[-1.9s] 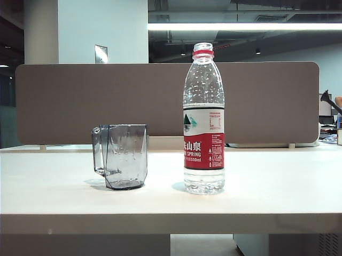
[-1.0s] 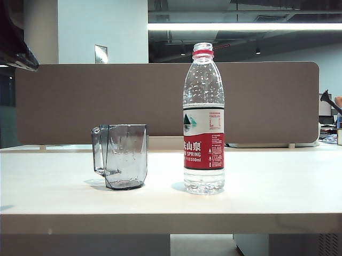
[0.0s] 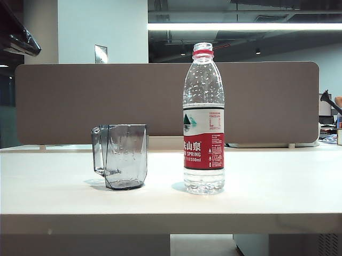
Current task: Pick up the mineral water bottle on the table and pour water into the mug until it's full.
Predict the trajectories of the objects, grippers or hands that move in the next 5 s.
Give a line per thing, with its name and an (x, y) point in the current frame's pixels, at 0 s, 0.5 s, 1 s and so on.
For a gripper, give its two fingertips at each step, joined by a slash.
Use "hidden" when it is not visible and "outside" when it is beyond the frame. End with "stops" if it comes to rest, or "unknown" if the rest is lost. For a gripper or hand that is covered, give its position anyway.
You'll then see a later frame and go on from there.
robot's right gripper: outside outside outside outside outside outside (308, 94)/(310, 94) (303, 117)/(304, 117) (274, 134)/(300, 139) (224, 148)/(258, 149) (199, 142)/(242, 143)

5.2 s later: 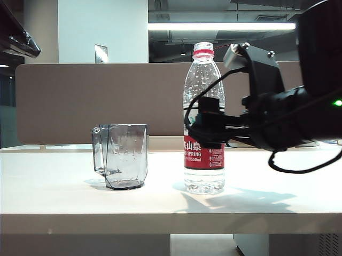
clear water bottle with red and white label: (204, 121) (204, 121) (202, 120) (196, 120) (199, 123) (200, 126) (197, 118) (197, 114) (198, 109) (201, 106) (202, 104)
robot's right gripper: (188, 133)/(230, 136) (172, 142)/(213, 143) (182, 140)/(207, 140) (180, 142)/(200, 138) (193, 146)/(209, 135) (204, 148)/(213, 130) (202, 133)/(206, 114) (206, 127)/(206, 107) (209, 120)/(208, 100) (214, 115)/(211, 95) (213, 112)/(210, 92)

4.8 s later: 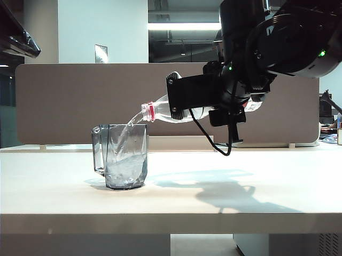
clear water bottle with red and white label: (202, 105) (201, 102) (201, 98) (200, 97) (192, 94) (192, 85) (208, 88) (213, 117) (211, 120) (214, 120) (221, 121)
robot's right gripper: (214, 112)/(211, 92) (212, 107)/(210, 87) (212, 107)/(210, 87) (212, 106)/(209, 86) (208, 105)/(206, 85) (191, 102)/(204, 87) (190, 107)/(211, 107) (195, 134)/(216, 136) (194, 138)/(215, 139) (190, 145)/(222, 142) (199, 147)/(238, 141)

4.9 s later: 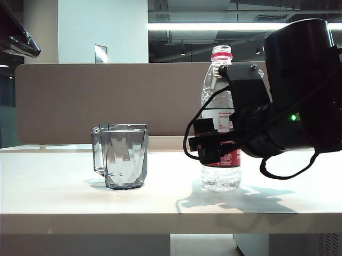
robot's left gripper: (39, 55)/(39, 55) (39, 55)/(39, 55) (39, 55)/(39, 55) (39, 55)/(39, 55) (39, 55)/(39, 55) (39, 55)/(39, 55) (39, 55)/(39, 55) (39, 55)/(39, 55) (39, 55)/(39, 55) (29, 40)/(29, 40) outside
robot's right gripper: (198, 147)/(236, 141) (193, 156)/(235, 148) (216, 168)/(260, 158) (284, 151)/(284, 150) (301, 143)/(302, 143) outside outside outside outside stops

